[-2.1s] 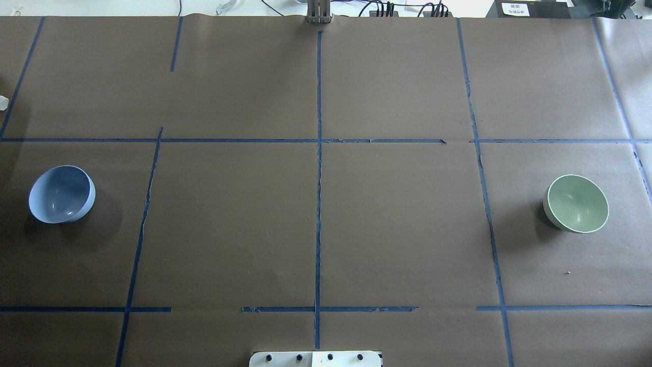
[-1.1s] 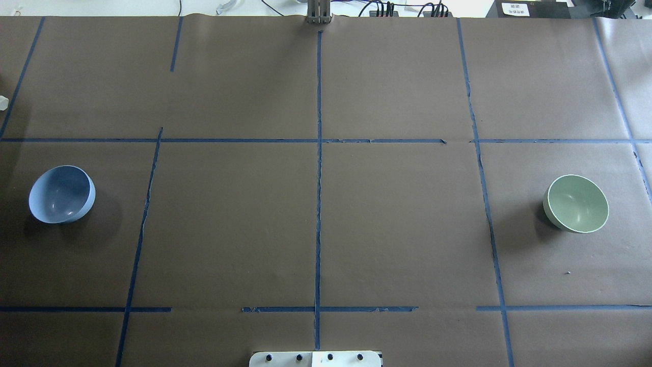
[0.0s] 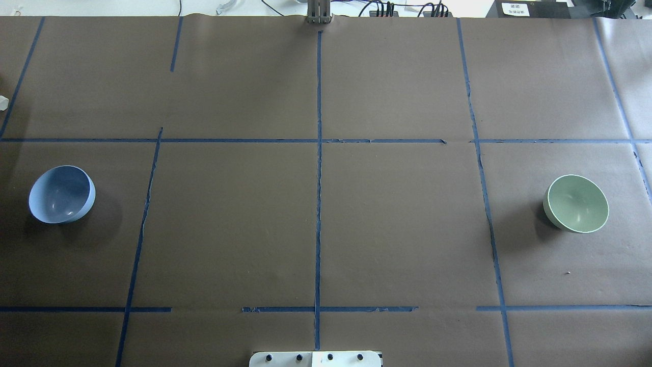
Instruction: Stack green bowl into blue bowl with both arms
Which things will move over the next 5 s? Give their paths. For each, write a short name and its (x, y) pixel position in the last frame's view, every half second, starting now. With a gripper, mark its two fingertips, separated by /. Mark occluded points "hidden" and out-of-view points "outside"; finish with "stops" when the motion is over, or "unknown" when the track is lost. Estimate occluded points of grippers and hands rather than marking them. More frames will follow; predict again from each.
blue bowl: (62, 195) (62, 195) (62, 195) (62, 195) (62, 195) (95, 179) (141, 158) (274, 187) (305, 196) (317, 202) (319, 202)
robot's left gripper: outside outside outside outside/(16, 174) (7, 195)/(38, 197) (41, 189)/(43, 189) (142, 166)/(144, 166) (255, 194)/(256, 194) (281, 203)/(282, 203) (287, 206)/(289, 206) (280, 206)/(297, 204)
robot's right gripper: outside (651, 194)/outside (643, 193)/outside stops

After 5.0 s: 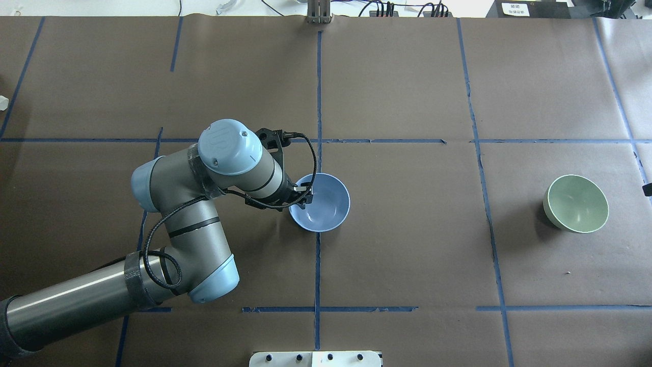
green bowl: (576, 204) (576, 204) (576, 204) (575, 204) (571, 204) (521, 193) (404, 173) (326, 176) (314, 184) (315, 190) (319, 198)
robot's left gripper: (280, 206)/(297, 204) (245, 187)/(283, 181) (209, 174)/(250, 169) (190, 172)/(232, 168) (184, 173)/(226, 169) (159, 166)/(202, 163) (116, 157)/(158, 157) (106, 156)/(148, 157) stops
robot's right gripper: (640, 196)/outside (633, 200)/outside (609, 203)/(641, 204) (583, 204)/(614, 205) (572, 208)/(593, 208) (544, 199)/(545, 199) (409, 187)/(411, 187) (339, 190)/(341, 191) (336, 200)/(338, 200) (337, 203)/(338, 204) (331, 199)/(345, 206)

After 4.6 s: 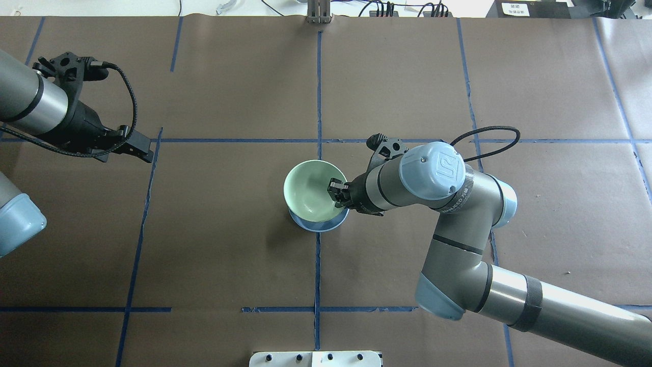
robot's left gripper: (106, 156)/(148, 157) (106, 156)/(148, 157) (75, 153)/(116, 160) outside/(20, 148) outside outside outside outside outside outside outside
robot's right gripper: (337, 203)/(339, 204) (330, 196)/(348, 205) (405, 158)/(438, 177) (561, 168)/(594, 174) outside outside outside stops

